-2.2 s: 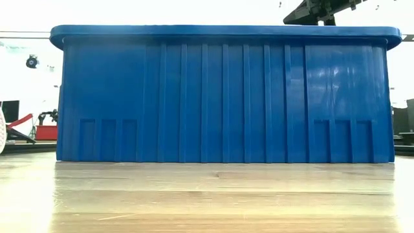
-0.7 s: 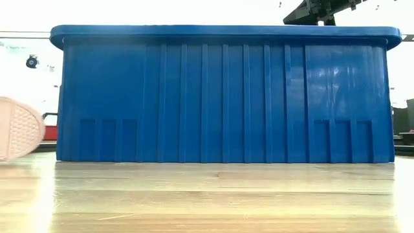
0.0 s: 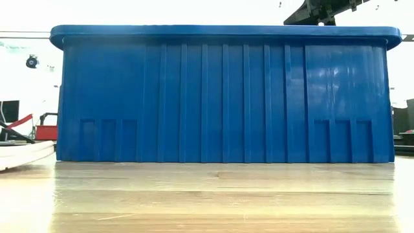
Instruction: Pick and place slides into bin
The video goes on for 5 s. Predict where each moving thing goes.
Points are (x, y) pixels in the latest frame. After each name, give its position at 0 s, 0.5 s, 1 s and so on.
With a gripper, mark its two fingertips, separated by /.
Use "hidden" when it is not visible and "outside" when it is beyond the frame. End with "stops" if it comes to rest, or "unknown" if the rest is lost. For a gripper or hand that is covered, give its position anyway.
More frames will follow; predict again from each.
pale pink slide sandal: (16, 155) (16, 155) (16, 155) (19, 144) hidden (193, 2) hidden hidden hidden hidden hidden
left gripper: outside outside outside outside outside outside (189, 87)/(181, 92) (182, 116)/(175, 121) (175, 135)/(167, 139) (179, 133)/(162, 140) (177, 107)/(159, 116)

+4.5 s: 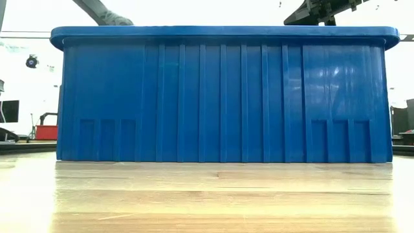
left gripper: (179, 133)/(162, 140) (177, 107)/(159, 116) (178, 104)/(160, 112) (181, 114)/(165, 122) (180, 125)/(166, 132) (180, 125)/(168, 132) (182, 120)/(171, 126) (180, 128)/(169, 134) (179, 133)/(167, 139) (181, 126)/(167, 133) (183, 105)/(169, 113)

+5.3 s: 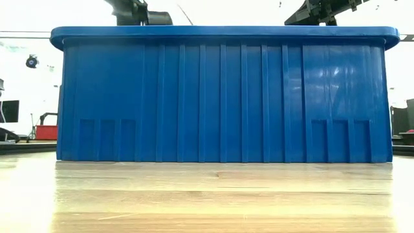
left gripper: (185, 82)/(173, 91) (195, 11)/(191, 21) (172, 7)/(166, 7) (151, 4)/(146, 5) (130, 1)/(126, 2) (112, 10)/(110, 12) (103, 21)/(102, 24) (103, 23)/(103, 26) (102, 23)/(103, 26) (99, 25)/(99, 28) (95, 28)/(95, 31)
right gripper: (284, 21)/(285, 25) (284, 21)/(285, 25) (284, 21)/(285, 25) (283, 21)/(284, 25) (282, 21)/(284, 25) (278, 25)/(279, 28) (273, 28)/(275, 31) outside outside outside (334, 7)/(332, 13)

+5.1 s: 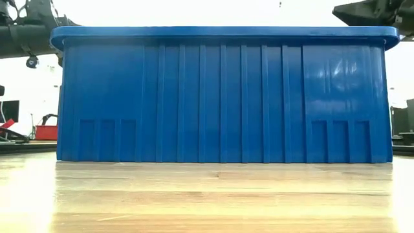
right gripper: (334, 7)/(332, 13) (333, 14)/(331, 20) stops

